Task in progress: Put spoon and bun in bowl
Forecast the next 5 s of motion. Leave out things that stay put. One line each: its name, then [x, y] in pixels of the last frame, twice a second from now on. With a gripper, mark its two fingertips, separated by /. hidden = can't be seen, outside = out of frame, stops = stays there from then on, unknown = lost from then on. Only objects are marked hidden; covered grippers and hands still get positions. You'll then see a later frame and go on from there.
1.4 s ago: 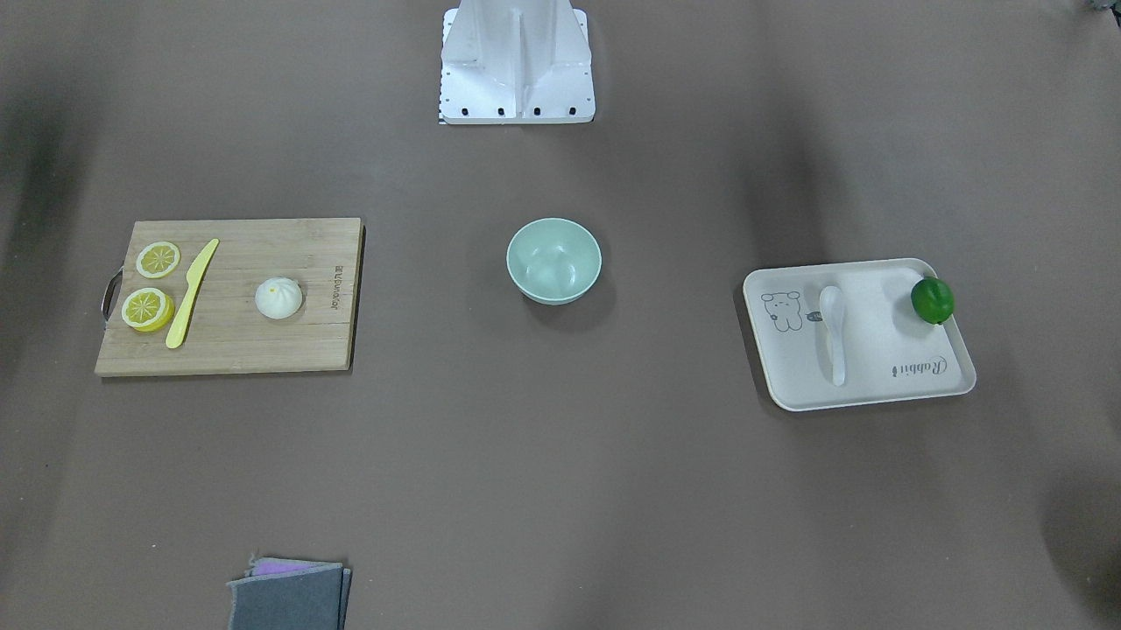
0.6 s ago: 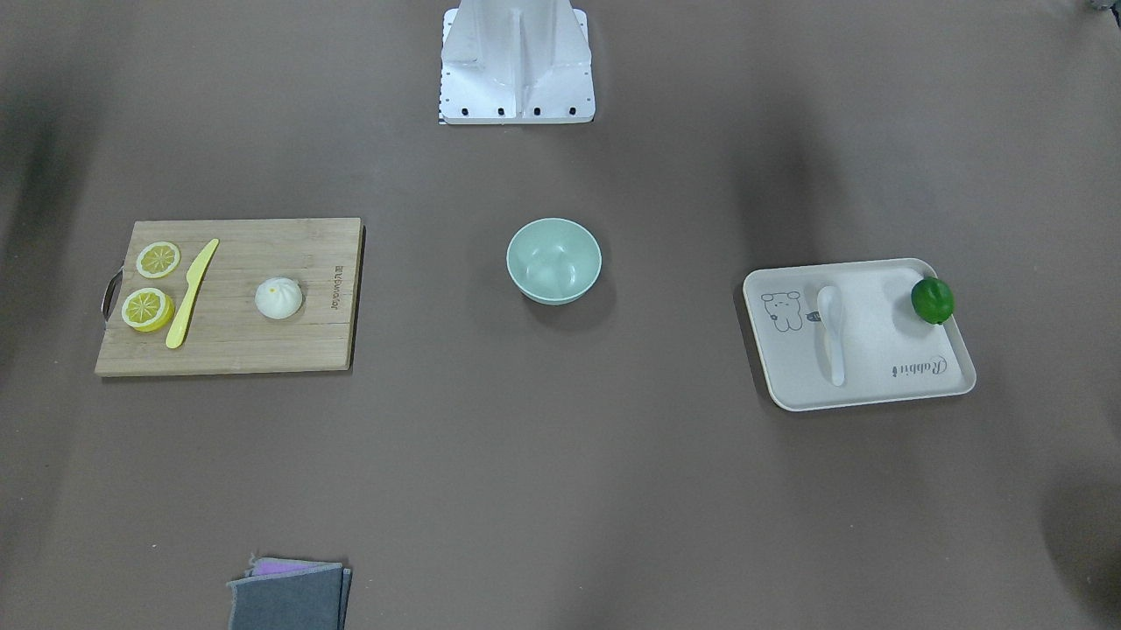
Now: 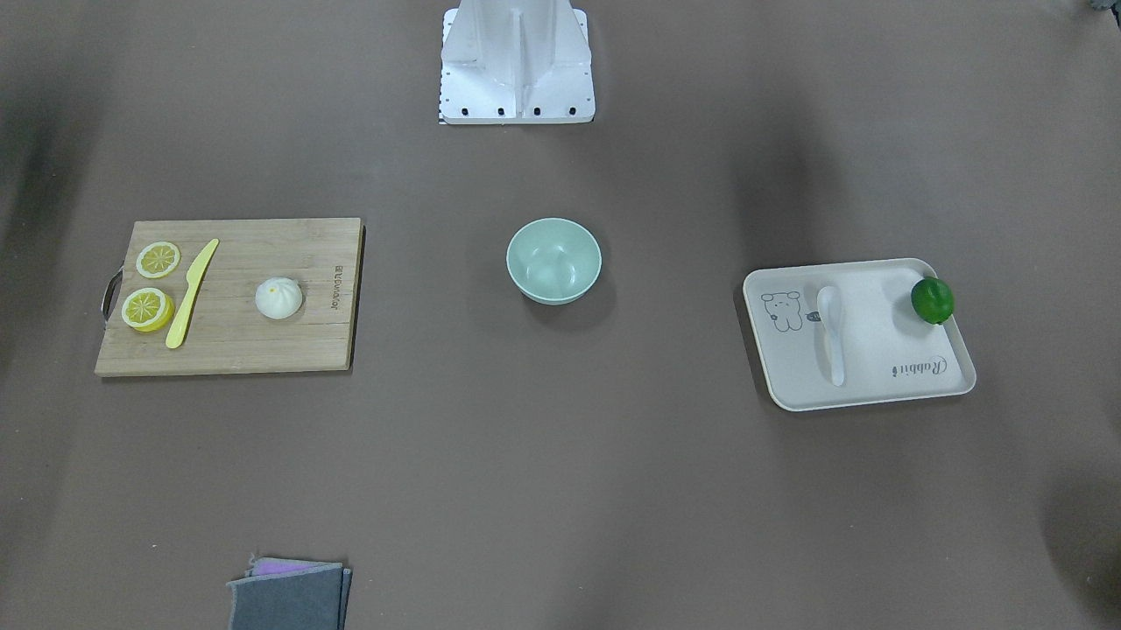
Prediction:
white spoon: [834, 331] [834, 331] [834, 331] [834, 331] [834, 331] [834, 331] [833, 331] [830, 332] [728, 305] [620, 276] [554, 263]
robot's left gripper: outside outside outside outside/[1058, 236] [974, 310]/[914, 299] [891, 348]/[844, 338] [857, 354]/[817, 345] [822, 341]/[812, 338] [721, 322]/[711, 319] [575, 273]/[565, 270] [552, 274]/[539, 271]
robot's right gripper: outside outside outside outside [127, 255]/[59, 271] [230, 260]/[166, 276] [245, 260]/[183, 275] [247, 259]/[185, 275] [271, 270]/[208, 283] [283, 275]/[221, 287] [283, 281]/[222, 291]

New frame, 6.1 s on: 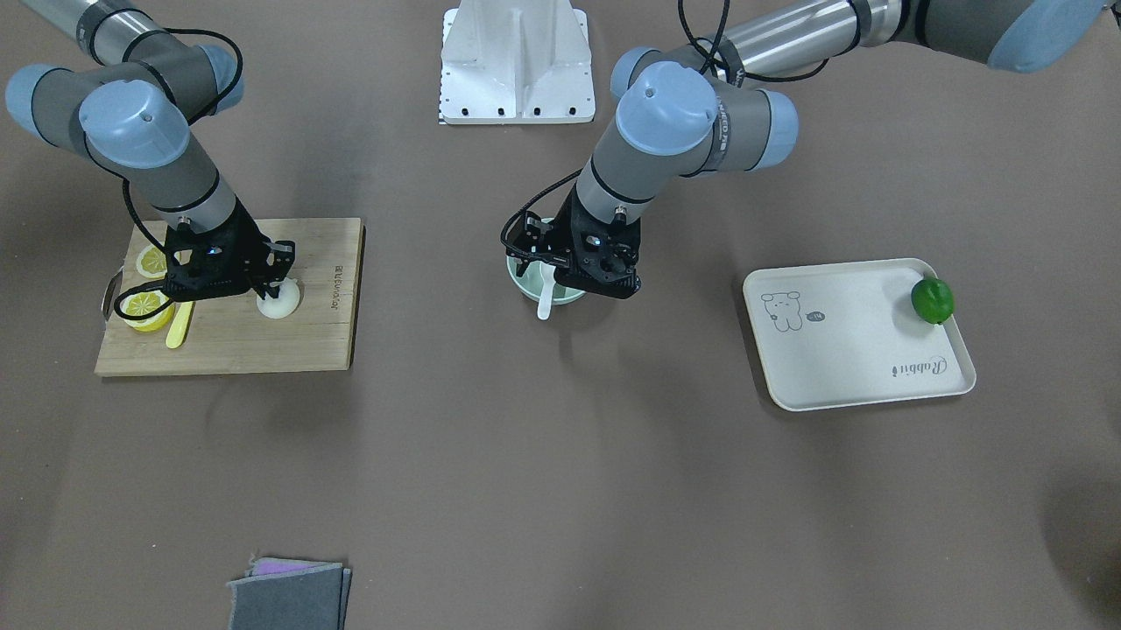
white bun: [278, 297] [387, 280] [496, 263] [560, 251] stops
robot's left gripper: [583, 289]/[521, 274] [680, 286]/[619, 267] [837, 289]/[777, 264] [874, 291]/[814, 265] [895, 292]/[834, 269] [1019, 282]/[954, 257] outside/[1085, 207] outside/[1094, 175] outside/[1093, 181] outside/[1097, 189] outside/[1097, 189]
robot's right gripper: [274, 296]/[267, 297] [341, 269]/[335, 269] [501, 235]/[496, 236] [565, 229]/[530, 232] [407, 240]/[342, 245] [146, 282]/[69, 296] outside outside outside stops

